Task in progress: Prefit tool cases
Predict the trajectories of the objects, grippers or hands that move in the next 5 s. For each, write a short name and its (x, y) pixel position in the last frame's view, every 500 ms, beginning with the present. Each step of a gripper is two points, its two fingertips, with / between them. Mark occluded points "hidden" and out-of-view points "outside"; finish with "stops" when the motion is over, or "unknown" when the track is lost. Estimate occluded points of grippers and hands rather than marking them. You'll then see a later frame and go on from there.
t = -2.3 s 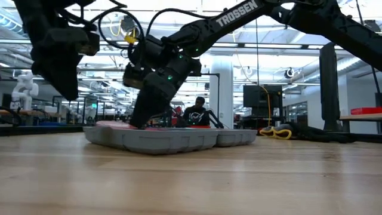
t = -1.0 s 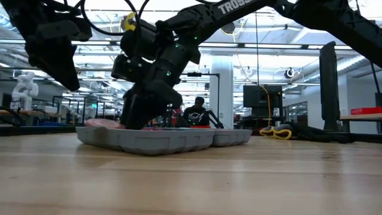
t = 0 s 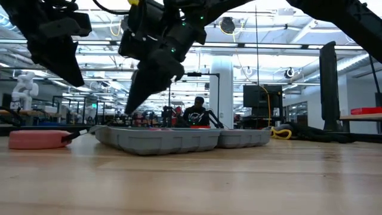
pink tape measure with black strap: (39, 139) (39, 139) (39, 139) (46, 139) (51, 139) (57, 139) (32, 140) (3, 142) (1, 142) (9, 142) (21, 142)
robot's left gripper: (79, 87)/(82, 85) (12, 91)/(8, 85) outside (12, 141)/(10, 140) (33, 122)/(33, 122) (88, 117)/(91, 115) (81, 136)/(84, 136) (39, 108)/(35, 99) outside outside outside
robot's right gripper: (127, 110)/(127, 110) (131, 108)/(130, 108) (197, 108)/(197, 108) (215, 66)/(215, 66) (219, 77)/(219, 77) (218, 83)/(218, 83) (217, 82)/(217, 82) (216, 80)/(216, 80) (216, 79)/(216, 79) (215, 78)/(215, 78) (213, 77)/(213, 77)

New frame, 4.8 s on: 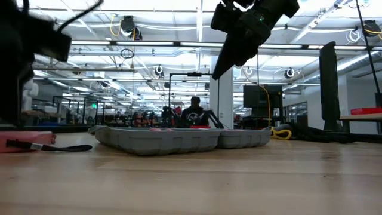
pink tape measure with black strap: (20, 142) (22, 142) (32, 141) stops
robot's left gripper: (16, 121)/(13, 121) outside (22, 135)/(18, 138) (90, 60)/(92, 59) (96, 33)/(100, 32) (13, 57)/(13, 57) outside (16, 39)/(17, 39) (24, 37)/(25, 36) (29, 36)/(30, 35) (50, 31)/(50, 31)
robot's right gripper: (213, 76)/(213, 76) (212, 84)/(212, 84) (209, 96)/(209, 96) (186, 76)/(186, 76) (109, 52)/(109, 54) (112, 102)/(106, 101) (38, 40)/(36, 43) (14, 128)/(16, 124) (25, 105)/(31, 103) (106, 110)/(103, 114) (43, 98)/(51, 98)

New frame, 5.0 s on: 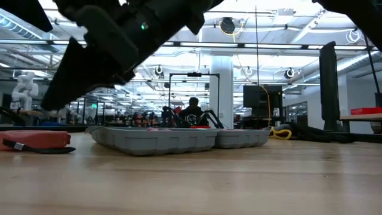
pink tape measure with black strap: (32, 141) (32, 141) (25, 141) (45, 124) (86, 98) (118, 100) (122, 119) (119, 124) (122, 125) stops
robot's left gripper: (50, 31)/(50, 31) (54, 29)/(54, 28) (57, 26)/(58, 25) (58, 25)/(58, 25) (58, 25)/(58, 25) (57, 30)/(58, 30) (58, 29)/(58, 29) (58, 29)/(59, 28) (60, 27)/(61, 27) stops
robot's right gripper: (43, 98)/(51, 98) (24, 139)/(38, 138) (19, 155)/(20, 155) (50, 67)/(50, 67) (86, 67)/(86, 67) (123, 57)/(123, 57) (131, 98)/(131, 98) (118, 100)/(118, 100) (100, 86)/(100, 86) (103, 91)/(103, 91) (107, 91)/(110, 92)

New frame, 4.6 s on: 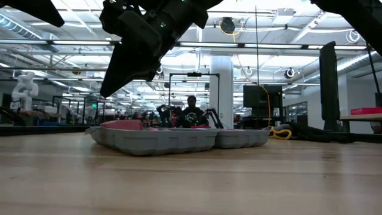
robot's left gripper: (62, 26)/(62, 26) (62, 26)/(62, 25) (62, 25)/(63, 25) (62, 26)/(62, 25) (38, 75)/(39, 75) (60, 123)/(61, 123) (58, 134)/(59, 134) (62, 133)/(62, 133) stops
robot's right gripper: (102, 90)/(102, 91) (114, 97)/(116, 97) (118, 116)/(118, 116) (200, 111)/(200, 111) (251, 133)/(251, 133) (238, 134)/(238, 134) (220, 107)/(220, 107) (208, 136)/(208, 136) (209, 103)/(209, 103) (211, 113)/(211, 113) (223, 102)/(223, 102)

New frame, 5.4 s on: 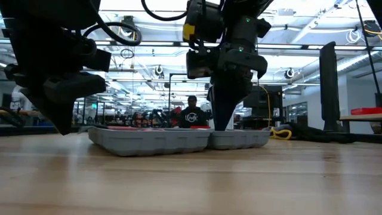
pink tape measure with black strap: (117, 131) (118, 131) (109, 130) (104, 130) (107, 130) (107, 130) (107, 130) (104, 130) (100, 130) stops
gray hinged tool case: (177, 141) (179, 141) (167, 141) (161, 141) (161, 140) (161, 140) (161, 140) (159, 140) (156, 139) stops
robot's left gripper: (64, 133)/(64, 133) (68, 133)/(68, 133) (66, 134)/(67, 134) (66, 134)/(66, 134) (66, 127)/(66, 127) (110, 48)/(110, 48) (118, 40)/(119, 40) (118, 40)/(119, 40) (114, 43)/(114, 43) (92, 54)/(92, 54) (74, 65)/(75, 65)
robot's right gripper: (224, 141)/(224, 141) (226, 143)/(226, 143) (215, 154)/(215, 154) (210, 158)/(210, 158) (197, 106)/(197, 106) (189, 93)/(189, 93) (200, 105)/(200, 105) (198, 105)/(198, 105) (197, 103)/(197, 103) (220, 112)/(220, 112) (227, 118)/(227, 118)

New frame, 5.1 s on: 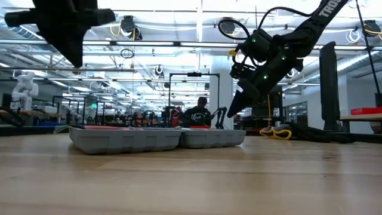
gray hinged tool case: (156, 139) (156, 139) (156, 139) (157, 139) (159, 138) (160, 137) (161, 133) (163, 130) (164, 126) (165, 121) (163, 120)
robot's left gripper: (78, 66)/(78, 66) (45, 99)/(46, 100) (46, 123)/(47, 123) (53, 144)/(54, 144) (65, 144)/(66, 144) (77, 139)/(78, 139) (81, 132)/(81, 132) (83, 122)/(84, 122) (87, 118)/(87, 118) (89, 110)/(90, 110) (91, 109)/(92, 109)
robot's right gripper: (226, 116)/(226, 116) (222, 127)/(222, 127) (221, 124)/(221, 124) (224, 128)/(224, 128) (223, 131)/(223, 131) (215, 142)/(215, 142) stops

